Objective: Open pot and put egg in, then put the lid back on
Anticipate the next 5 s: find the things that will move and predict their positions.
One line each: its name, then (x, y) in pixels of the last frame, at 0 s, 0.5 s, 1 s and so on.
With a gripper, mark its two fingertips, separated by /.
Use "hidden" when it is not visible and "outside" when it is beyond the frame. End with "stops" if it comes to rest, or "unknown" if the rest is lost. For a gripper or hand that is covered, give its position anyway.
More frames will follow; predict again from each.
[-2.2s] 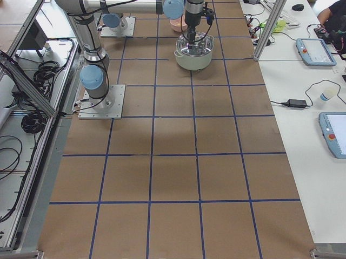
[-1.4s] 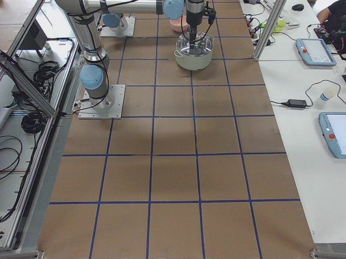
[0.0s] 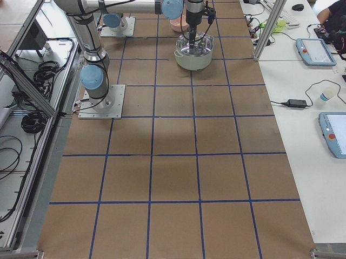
robot's left gripper: outside outside outside/(175, 2) (176, 2)/(176, 9) (177, 9)/(178, 16) (181, 12)/(181, 19) (183, 16)/(182, 23) (182, 17)/(182, 24) stops

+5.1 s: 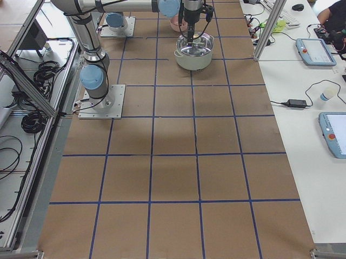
robot's left gripper: (181, 19)/(180, 26) (180, 20)/(179, 26) (179, 23)/(178, 26) (179, 23)/(179, 26) (180, 21)/(179, 24) (182, 13)/(182, 16) (183, 11)/(183, 14) (184, 11)/(183, 14) (184, 10)/(184, 13) (188, 10)/(188, 13) (193, 16)/(192, 19)
robot's right gripper: (191, 36)/(190, 46) (192, 35)/(191, 46) (199, 29)/(196, 39) (195, 27)/(193, 36) (196, 33)/(194, 41) (197, 35)/(196, 43) (197, 35)/(196, 42) (196, 35)/(196, 40) (193, 31)/(193, 36) (197, 37)/(198, 43) (196, 39)/(197, 46)

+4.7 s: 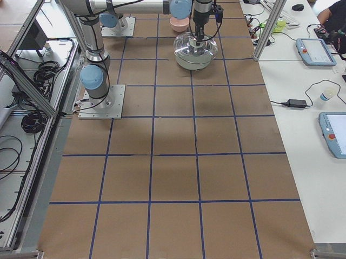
robot's left gripper: (191, 12)/(190, 14) (195, 22)/(194, 25) (196, 31)/(195, 34) (197, 30)/(196, 35) (197, 10)/(196, 18) outside outside outside stops
robot's right gripper: (197, 39)/(198, 45) (196, 40)/(197, 46) (195, 38)/(196, 45) (195, 38)/(196, 45) (196, 37)/(197, 44) (199, 32)/(200, 37) (198, 32)/(198, 36) (197, 31)/(197, 36) (197, 33)/(197, 37) stops

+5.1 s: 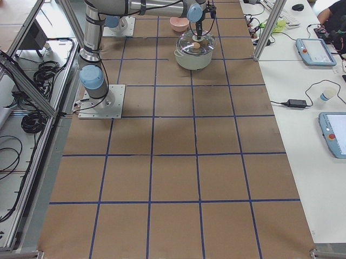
robot's right gripper: (198, 34)/(199, 39) (198, 35)/(198, 40) (197, 36)/(198, 41) (197, 36)/(198, 40) (197, 35)/(198, 40) (197, 35)/(198, 40) (197, 33)/(199, 40) (198, 31)/(199, 40) (196, 35)/(196, 45) (193, 35)/(194, 46) (192, 35)/(193, 45)

